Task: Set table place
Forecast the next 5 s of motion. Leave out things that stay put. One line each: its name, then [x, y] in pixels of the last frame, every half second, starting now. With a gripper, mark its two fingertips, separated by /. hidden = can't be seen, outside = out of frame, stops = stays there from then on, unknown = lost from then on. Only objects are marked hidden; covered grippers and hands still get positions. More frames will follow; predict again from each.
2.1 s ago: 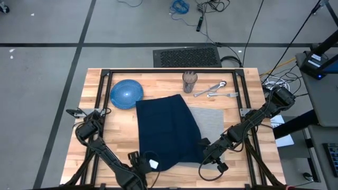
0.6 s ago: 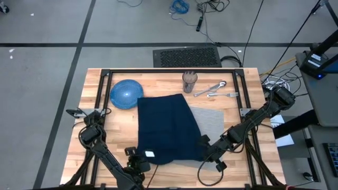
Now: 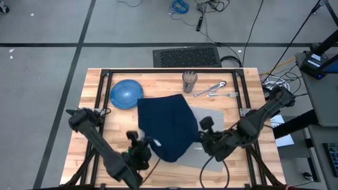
dark blue cloth napkin: [167, 126] [172, 119] [176, 109] [179, 127] [183, 154] [183, 161] [182, 150] [165, 124] [160, 122] [155, 123] [161, 125]
robot's left gripper: [149, 140]/[149, 140] [142, 109]/[142, 109] [140, 91]/[140, 91] [139, 113]/[139, 113] [140, 141]/[140, 141] [145, 132]/[145, 132] [147, 126]/[147, 126] [142, 87]/[142, 87] [134, 65]/[134, 65] [138, 56]/[138, 56] [168, 69]/[168, 69]
robot's right gripper: [198, 140]/[198, 140] [205, 109]/[205, 109] [211, 89]/[211, 89] [221, 117]/[221, 117] [234, 153]/[234, 153] [231, 148]/[231, 148] [229, 155]/[229, 155] [206, 165]/[206, 165] [171, 154]/[171, 154] [163, 145]/[163, 145] [180, 143]/[180, 143]

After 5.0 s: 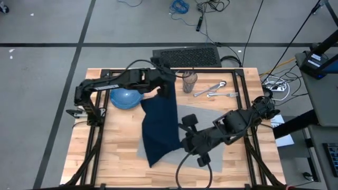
dark blue cloth napkin: [161, 125] [170, 127] [172, 128] [175, 129] [175, 129] [175, 129] [175, 129] [175, 129] [176, 127] stops
robot's left gripper: [169, 70]/[169, 70] [179, 77]/[179, 77] [186, 80]/[187, 85] [181, 85]/[182, 92] [163, 129]/[162, 134] [161, 147]/[160, 152] [160, 162]/[159, 167] [160, 164]/[159, 169] [159, 160]/[159, 160] [154, 153]/[154, 153] [153, 152]/[153, 152]
robot's right gripper: [181, 143]/[181, 143] [194, 146]/[194, 146] [196, 152]/[196, 146] [205, 164]/[203, 157] [210, 166]/[209, 160] [211, 164]/[210, 158] [209, 162]/[208, 156] [205, 159]/[204, 154] [204, 161]/[202, 155] [195, 166]/[193, 161] [192, 168]/[190, 163]

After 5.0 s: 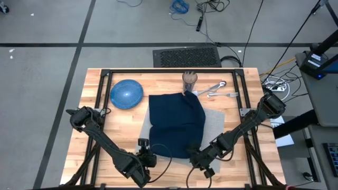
robot's left gripper: [153, 152]/[153, 152] [153, 152]/[153, 152] [153, 152]/[153, 152] [148, 151]/[148, 151] [145, 152]/[145, 152] stops
robot's right gripper: [192, 168]/[190, 163] [191, 164]/[189, 159] [196, 157]/[194, 153] [199, 149]/[198, 145] [201, 146]/[200, 142] [200, 144]/[199, 139] [200, 139]/[199, 134] [201, 135]/[201, 130] [200, 135]/[200, 130] [200, 139]/[199, 134] [202, 142]/[202, 138]

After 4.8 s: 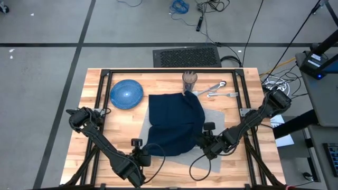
dark blue cloth napkin: [175, 124] [176, 126] [177, 127] [178, 129] [179, 122] [180, 106] [180, 96] [180, 110] [181, 125] [181, 134] [181, 140]
robot's left gripper: [144, 153]/[144, 153] [144, 151]/[144, 151] [144, 147]/[144, 147] [143, 143]/[143, 143] [143, 140]/[143, 140] [140, 93]/[140, 93] [141, 66]/[141, 66] [144, 101]/[144, 101] [140, 124]/[140, 124] [138, 140]/[138, 140] [139, 155]/[139, 155]
robot's right gripper: [201, 142]/[201, 137] [200, 142]/[200, 141] [203, 146]/[203, 146] [215, 143]/[215, 143] [213, 134]/[213, 134] [214, 96]/[214, 96] [217, 77]/[217, 77] [211, 112]/[211, 112] [213, 142]/[213, 142] [211, 158]/[211, 158] [213, 174]/[213, 174]

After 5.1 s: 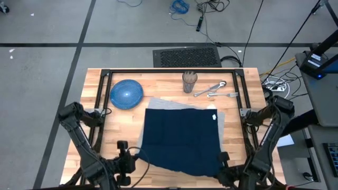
dark blue cloth napkin: [181, 141] [181, 140] [181, 133] [181, 130] stops
robot's left gripper: [138, 157]/[138, 157] [139, 159]/[139, 159] [147, 134]/[147, 134] [147, 120]/[147, 120] [151, 114]/[151, 114] [150, 114]/[150, 114] [147, 112]/[147, 112] [147, 110]/[148, 112] [151, 114]/[152, 118] [156, 133]/[156, 138] [156, 136]/[156, 141]
robot's right gripper: [213, 177]/[213, 177] [212, 171]/[212, 171] [211, 140]/[211, 140] [210, 124]/[210, 124] [210, 119]/[210, 119] [207, 116]/[207, 116] [208, 115]/[208, 115] [208, 116]/[208, 114] [208, 120]/[208, 116] [211, 146]/[211, 141] [212, 151]/[212, 146]

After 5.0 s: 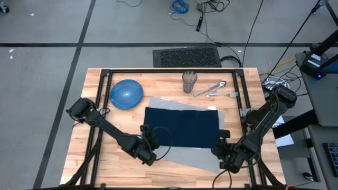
robot's left gripper: [156, 136]/[156, 141] [157, 139]/[158, 144] [158, 137]/[159, 142] [158, 137]/[159, 142] [159, 131]/[161, 135] [160, 120]/[162, 123] [159, 123]/[162, 125] [160, 127]/[164, 130] [165, 130]/[165, 130] [169, 128]/[169, 128] [166, 127]/[166, 127]
robot's right gripper: [212, 151]/[212, 146] [209, 152]/[209, 148] [212, 150]/[212, 146] [215, 151]/[216, 146] [211, 150]/[211, 145] [208, 146]/[209, 141] stops

